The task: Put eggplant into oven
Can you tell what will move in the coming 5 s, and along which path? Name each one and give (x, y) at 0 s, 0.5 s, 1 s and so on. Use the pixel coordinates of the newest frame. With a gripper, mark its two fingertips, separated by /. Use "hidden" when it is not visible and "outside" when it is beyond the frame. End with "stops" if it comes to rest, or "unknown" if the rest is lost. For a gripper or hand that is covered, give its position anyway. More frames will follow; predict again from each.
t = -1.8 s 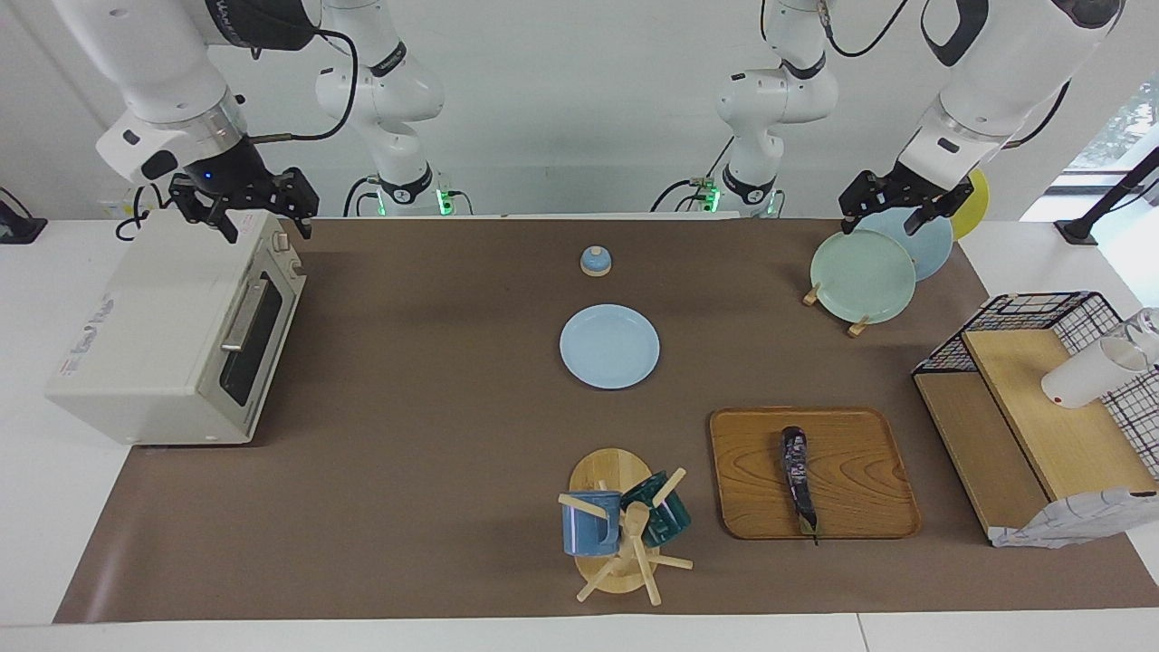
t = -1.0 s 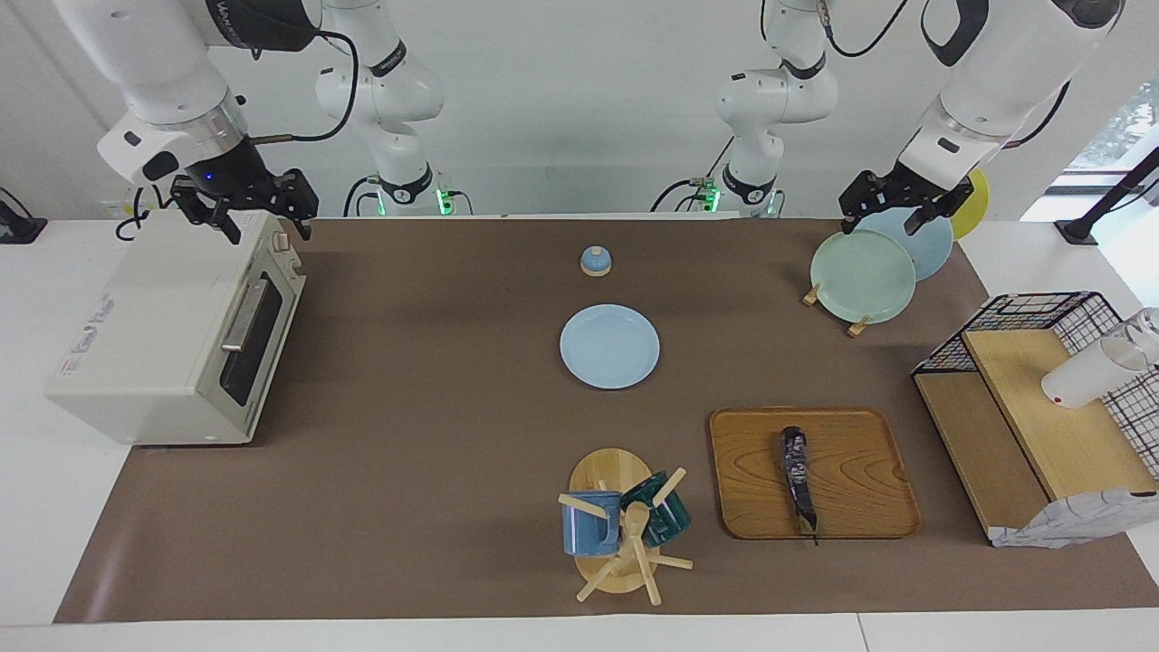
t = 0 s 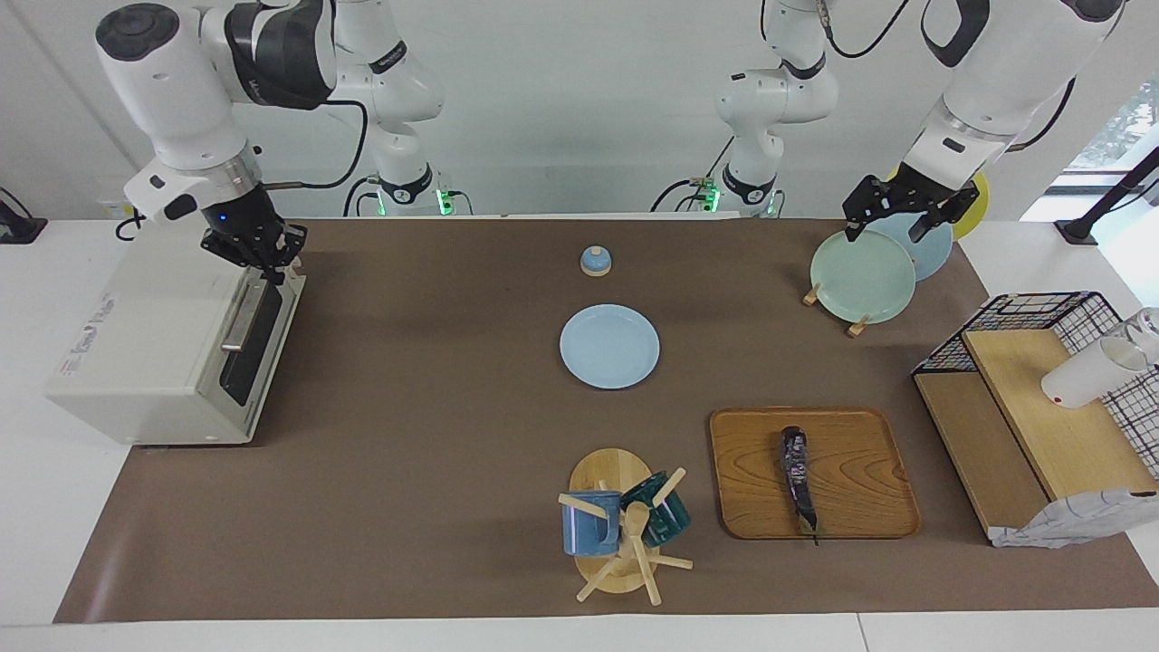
dark purple eggplant: (797, 478) (797, 478) (797, 478) (797, 478) (797, 478) (797, 478) (793, 468) (749, 400) (680, 341) (628, 337) (614, 341)
toaster oven door with window: (254, 339) (254, 339) (254, 339) (254, 339) (254, 339) (261, 340) (274, 343) (284, 347) (296, 353) (304, 358) (310, 363)
robot's left gripper: (854, 236)/(913, 236) (841, 295)/(898, 295) (802, 380)/(855, 382) (768, 436)/(819, 443) (771, 442)/(823, 452) (773, 445)/(813, 453) (778, 442)/(801, 447) (754, 350)/(778, 357) (665, 309)/(688, 315) (610, 311)/(631, 316) (599, 315)/(619, 320)
robot's right gripper: (276, 280)/(277, 280) (254, 294)/(255, 294) (244, 309)/(245, 310) (246, 313)/(247, 313) (252, 314)/(252, 314) (279, 319)/(279, 319) (312, 330)/(313, 330) (333, 340)/(334, 340) (346, 348)/(347, 348) (355, 355)/(355, 355) (365, 366)/(365, 366)

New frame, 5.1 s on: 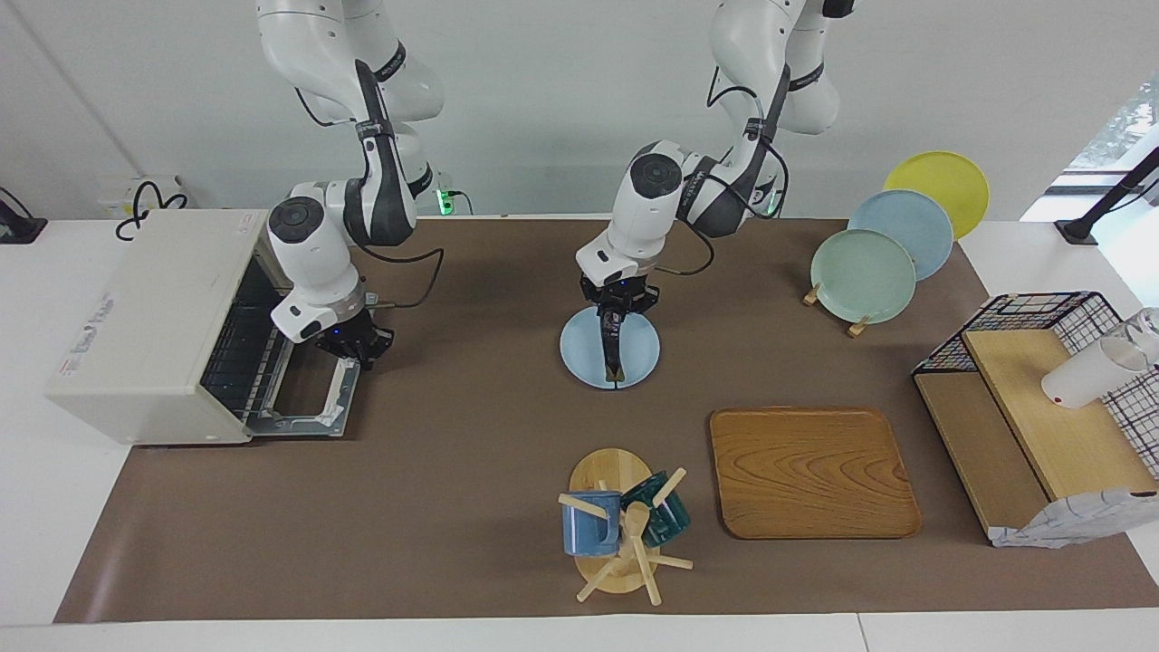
dark purple eggplant: (612, 342) (610, 342) (610, 342) (610, 342) (610, 342) (610, 342) (610, 342) (610, 342) (606, 342) (586, 340) (528, 336)
light blue plate: (608, 346) (608, 346) (608, 346) (608, 346) (608, 346) (608, 346) (608, 346) (608, 346) (604, 345) (586, 344) (529, 340)
robot's left gripper: (599, 315)/(619, 320) (602, 317)/(648, 327) (691, 317)/(743, 325) (791, 319)/(845, 321) (830, 275)/(887, 274) (836, 240)/(894, 239) (837, 240)/(896, 242) (839, 244)/(898, 245) (844, 244)/(904, 244) stops
robot's right gripper: (366, 368)/(367, 368) (377, 365)/(378, 365) (429, 347)/(433, 347) (540, 307)/(561, 307) (640, 287)/(669, 288) (661, 326)/(681, 326) (658, 341)/(676, 340) (650, 345)/(667, 344) (649, 347)/(660, 346) (646, 343)/(648, 343) (586, 344)/(587, 344)

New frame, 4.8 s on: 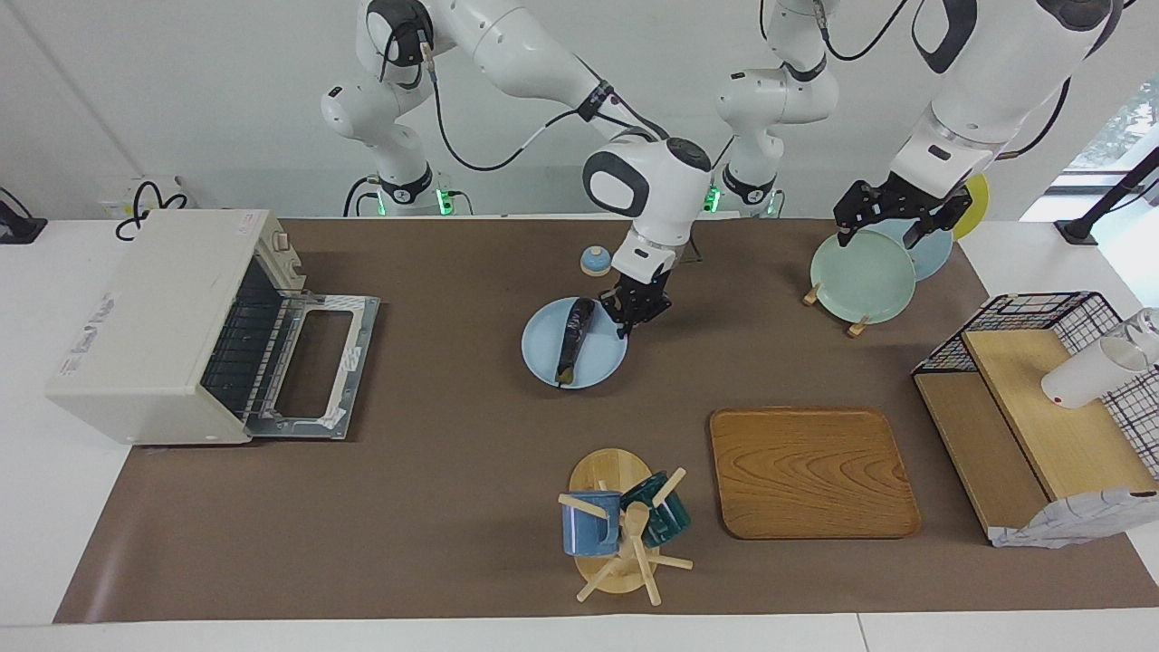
dark purple eggplant: (574, 339) (451, 333) (338, 328) (270, 332) (253, 341) stops
light blue plate: (574, 342) (452, 336) (342, 330) (275, 332) (258, 340) stops
robot's right gripper: (621, 338)/(622, 338) (498, 346)/(500, 346) (386, 325)/(388, 325) (331, 328)/(333, 328) (307, 334)/(308, 334) (300, 331)/(308, 331) (324, 323)/(332, 323) (386, 349)/(387, 349) (390, 364)/(391, 364) (372, 372)/(373, 372) (367, 373)/(368, 373)

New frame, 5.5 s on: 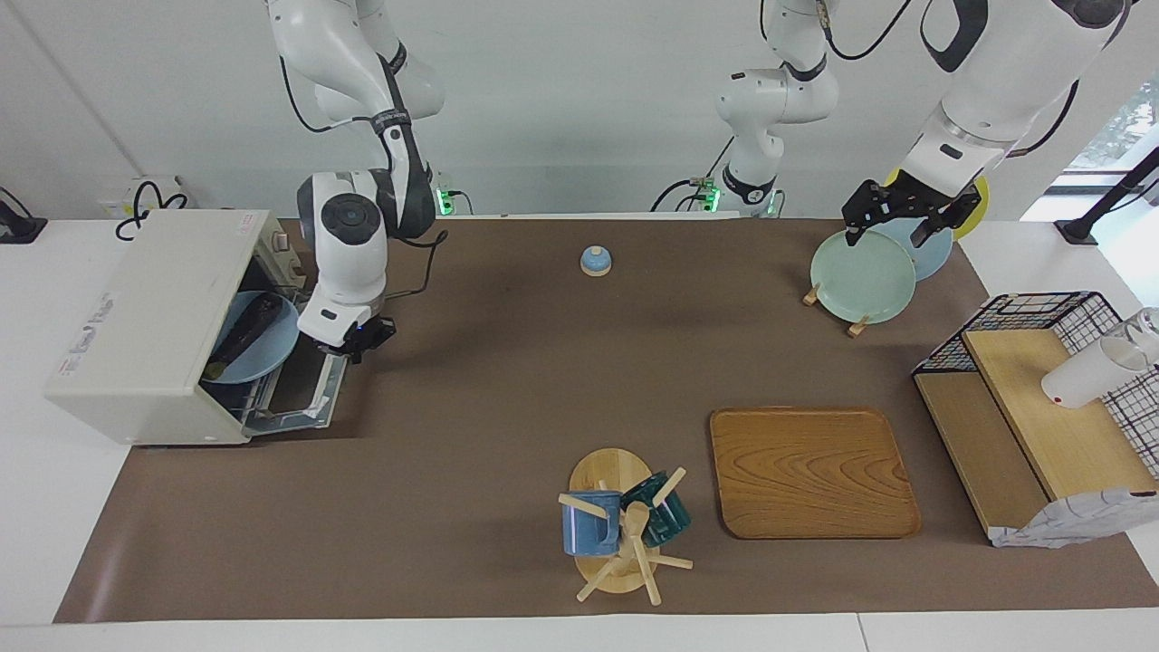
light blue plate: (246, 337) (225, 335) (210, 335) stops
toaster oven door with window: (302, 357) (274, 345) (256, 339) stops
robot's right gripper: (352, 361)/(353, 361) (312, 338)/(313, 338) (247, 320)/(249, 320) (237, 291)/(242, 290) (266, 245)/(276, 244) (257, 243)/(311, 238) (239, 237)/(307, 234) (239, 237)/(307, 234) (240, 237)/(308, 233) stops

